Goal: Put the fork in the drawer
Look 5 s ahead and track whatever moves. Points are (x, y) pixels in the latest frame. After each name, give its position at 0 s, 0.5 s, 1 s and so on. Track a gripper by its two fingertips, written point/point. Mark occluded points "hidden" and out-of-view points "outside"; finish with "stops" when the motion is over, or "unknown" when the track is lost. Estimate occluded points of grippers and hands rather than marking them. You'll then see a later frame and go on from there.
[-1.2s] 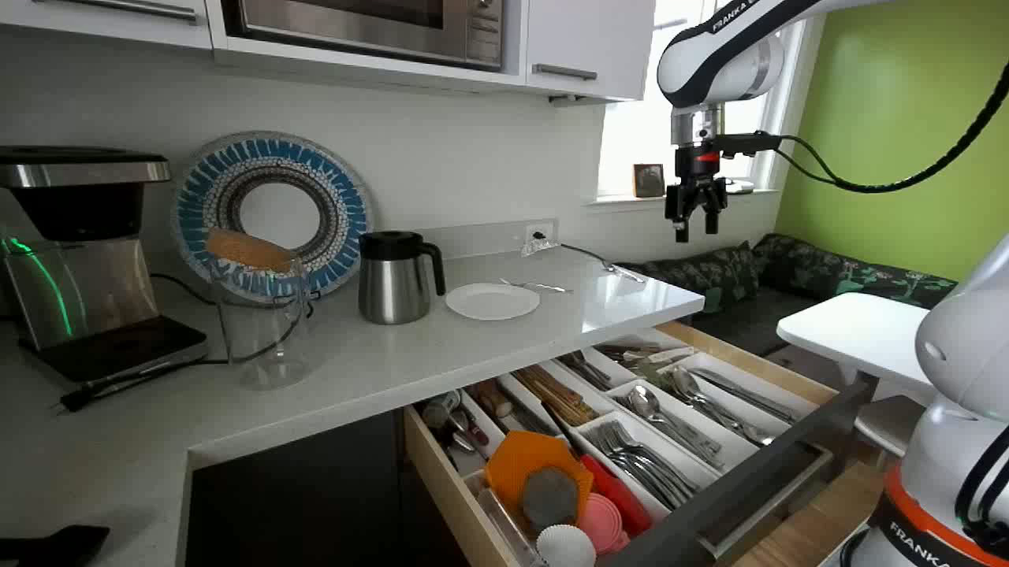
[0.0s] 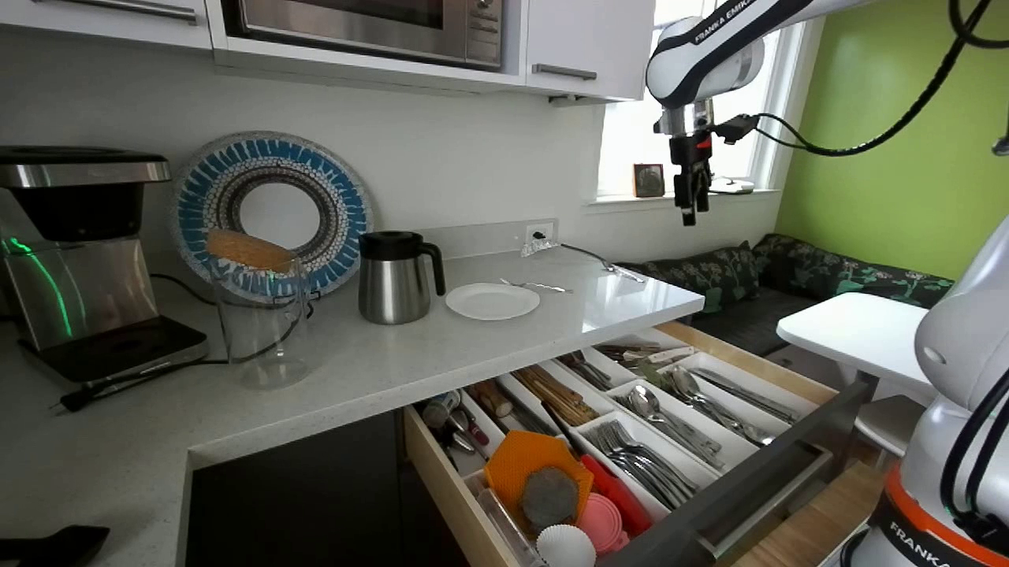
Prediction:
gripper: (703, 211)/(692, 225) (646, 216)/(647, 233) (594, 245)/(593, 261) (590, 246)/(589, 262) (568, 252)/(567, 268) (556, 268)/(554, 283) (547, 275)/(545, 288) (541, 281)/(539, 286) (532, 286)/(532, 288) (539, 280)/(539, 281) (549, 279)/(548, 279)

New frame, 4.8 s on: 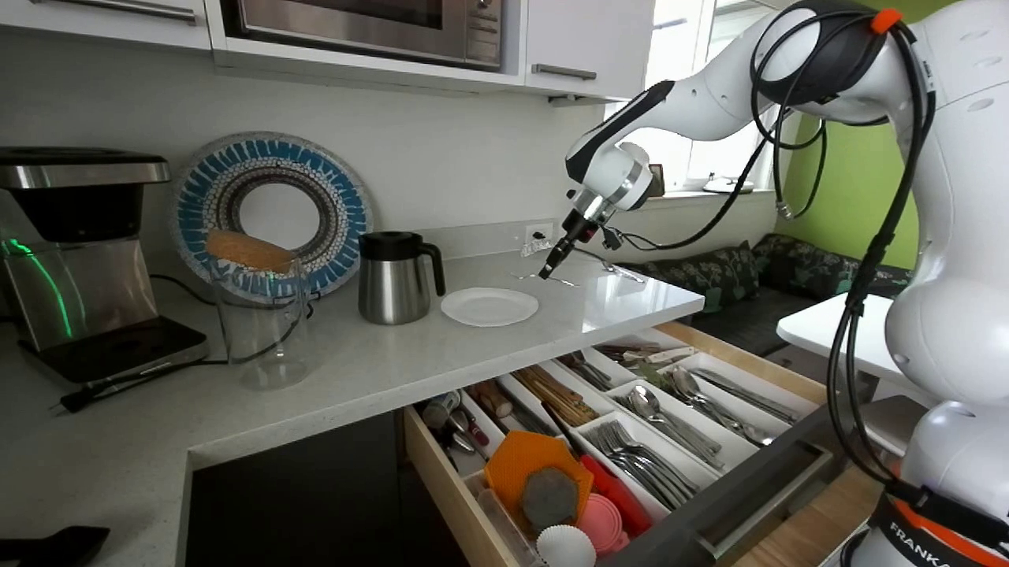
silver fork: (544, 279) (557, 286) (583, 316) (620, 327) (624, 326) (608, 356) (618, 409) (631, 436) (638, 450) (649, 462) (650, 466)
gripper: (544, 278)/(543, 279) (557, 284)/(555, 285) (580, 313)/(577, 314) (629, 329)/(625, 331) (627, 326)/(624, 327) (607, 354)/(604, 355) (620, 403)/(617, 405) (632, 429)/(629, 431) (638, 443)/(635, 445) (648, 454)/(645, 456) (662, 449)/(650, 458)

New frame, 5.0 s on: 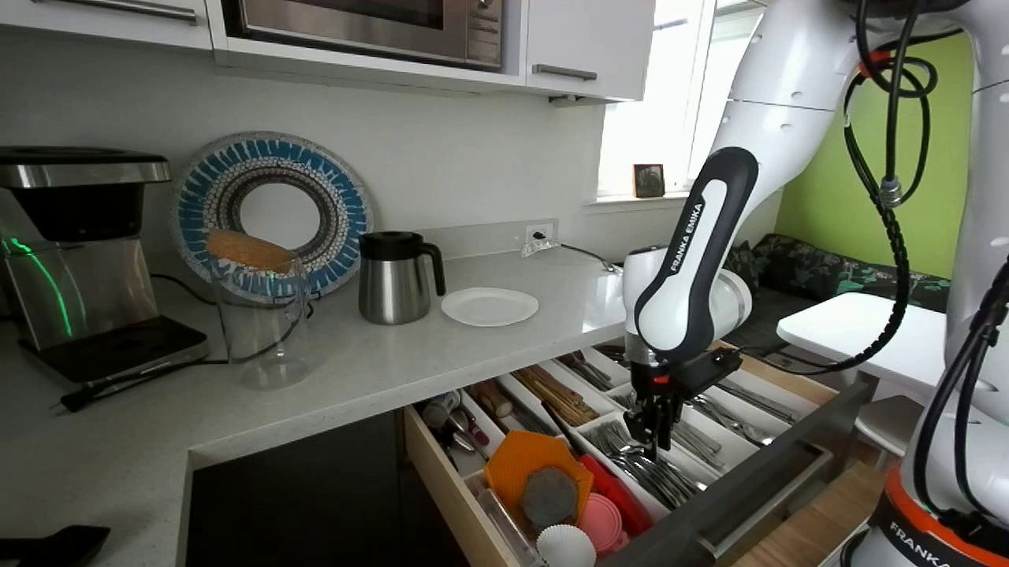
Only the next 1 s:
gripper: (662, 449)/(650, 458) (649, 380)/(625, 402) (689, 301)/(662, 325)

